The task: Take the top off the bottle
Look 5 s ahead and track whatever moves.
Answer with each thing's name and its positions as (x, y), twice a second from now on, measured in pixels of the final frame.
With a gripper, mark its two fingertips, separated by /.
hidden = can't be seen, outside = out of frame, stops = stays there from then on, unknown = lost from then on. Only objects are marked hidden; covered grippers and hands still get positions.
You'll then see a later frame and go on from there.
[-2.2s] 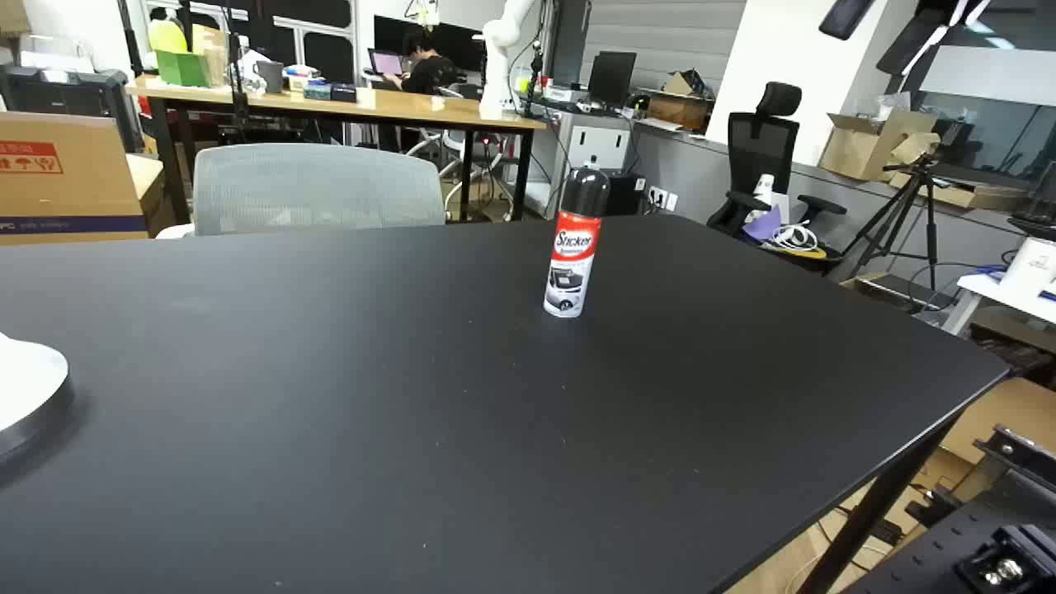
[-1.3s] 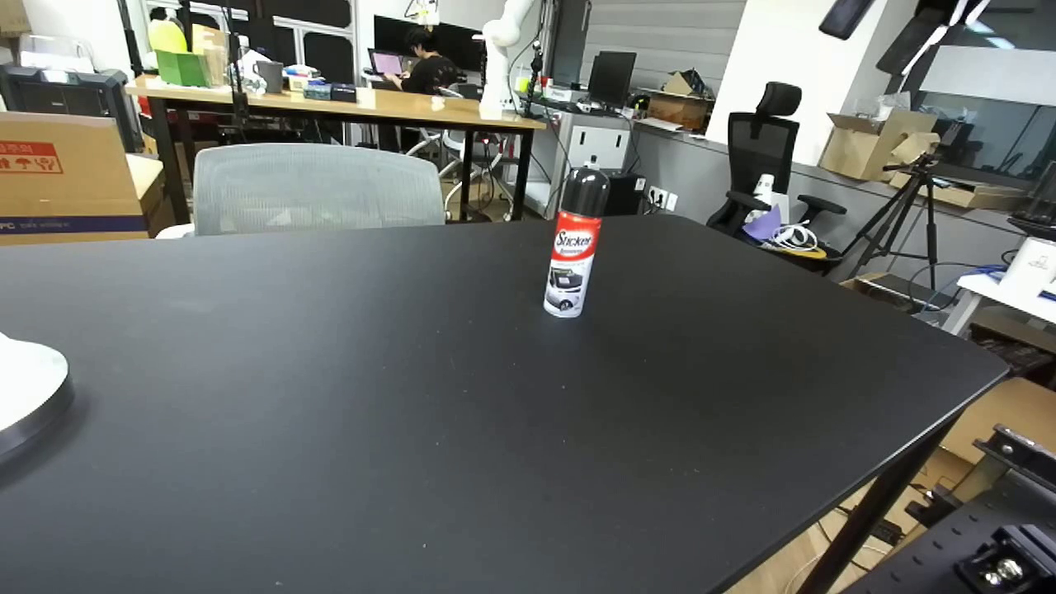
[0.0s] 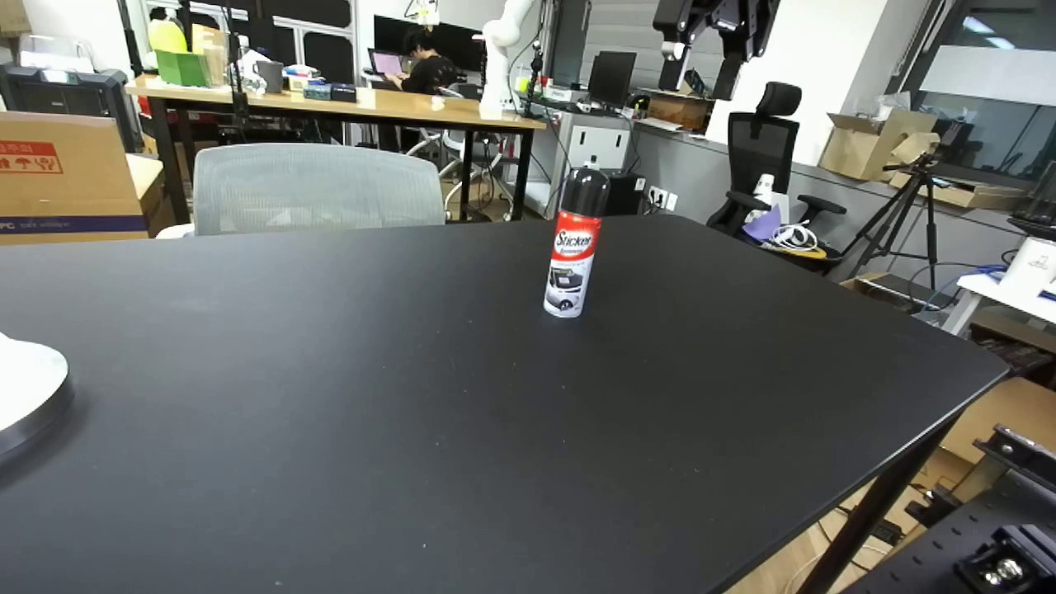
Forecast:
black spray can cap: (584, 191) (584, 191) (584, 191) (584, 191) (584, 191) (584, 191) (583, 188) (578, 176) (583, 176) (599, 187) (606, 195)
gripper: (720, 97)/(672, 90) (664, 121)/(622, 120) (648, 120)/(605, 121) (625, 152)/(584, 153) (616, 163)/(575, 166) (612, 168)/(572, 171) (601, 180)/(577, 182) (594, 170)/(569, 172) (598, 159)/(573, 162) (622, 182)/(598, 186) (620, 184)/(596, 188)

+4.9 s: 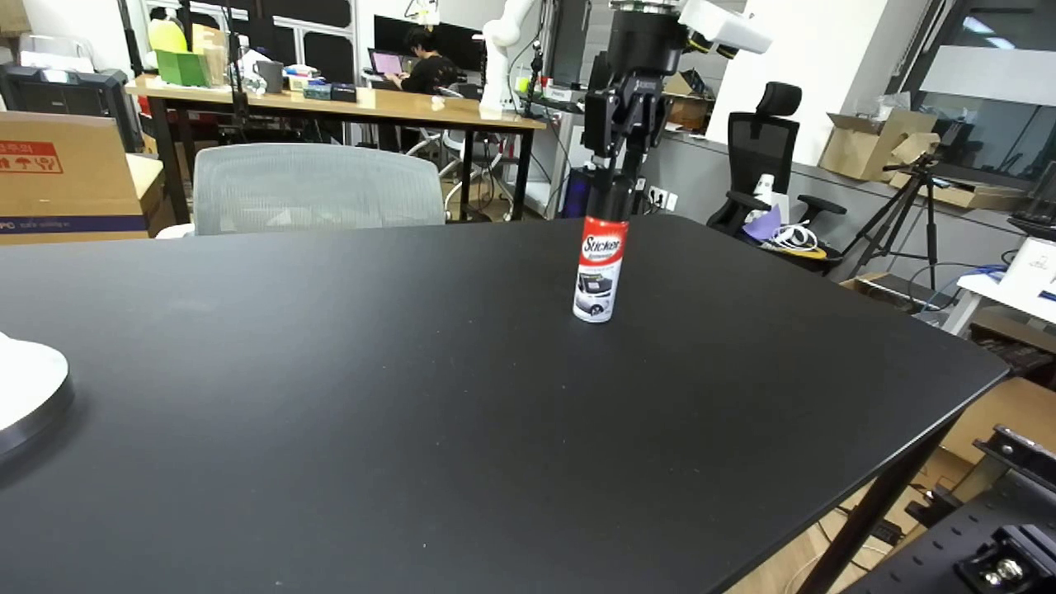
black spray can cap: (612, 195) (599, 195) (594, 195) (587, 196) (577, 199) (568, 202) (570, 194) (575, 184) (582, 172) (610, 186) (617, 201)
red and white spray can: (601, 261) (585, 261) (581, 261) (573, 264) (562, 268) (552, 273) stops
gripper: (627, 182)/(603, 188) (607, 187)/(585, 187) (606, 185)/(586, 188) (606, 176)/(588, 186) (583, 185)/(566, 189) (581, 192)/(565, 189) (588, 182)/(571, 178) (590, 171)/(573, 169) (592, 151)/(575, 156) (625, 168)/(607, 173) (645, 205)/(626, 211)

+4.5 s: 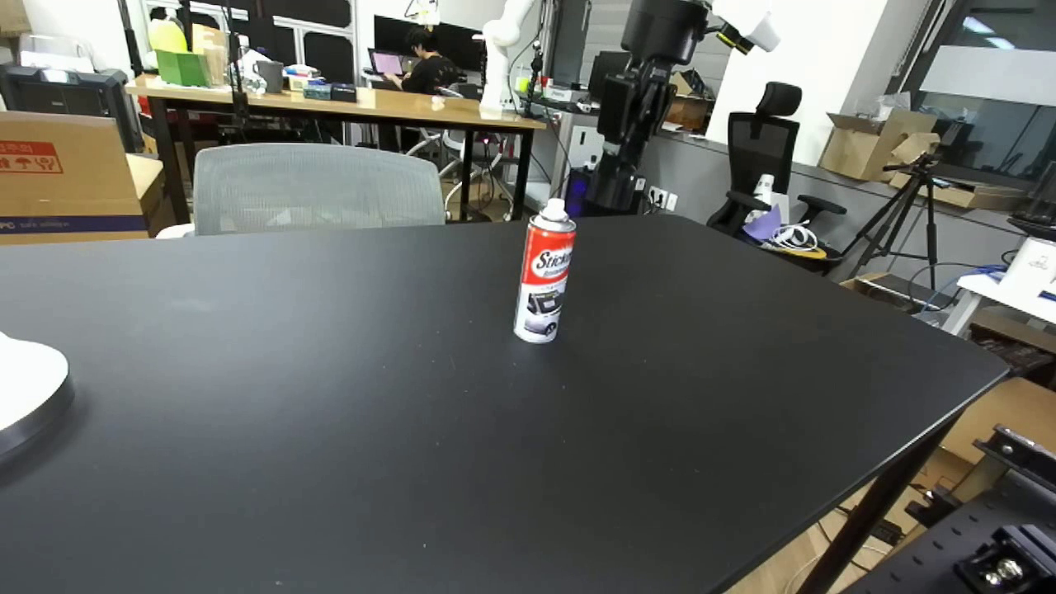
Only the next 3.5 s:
black spray can cap: (612, 186) (617, 202) (622, 218) (614, 238) (611, 264) (607, 278) stops
gripper: (628, 170)/(610, 175) (645, 207)/(626, 212) (638, 204)/(616, 209) (632, 227)/(603, 228) (631, 255)/(601, 255) (632, 266)/(602, 266) (641, 260)/(588, 260) (638, 229)/(584, 226)

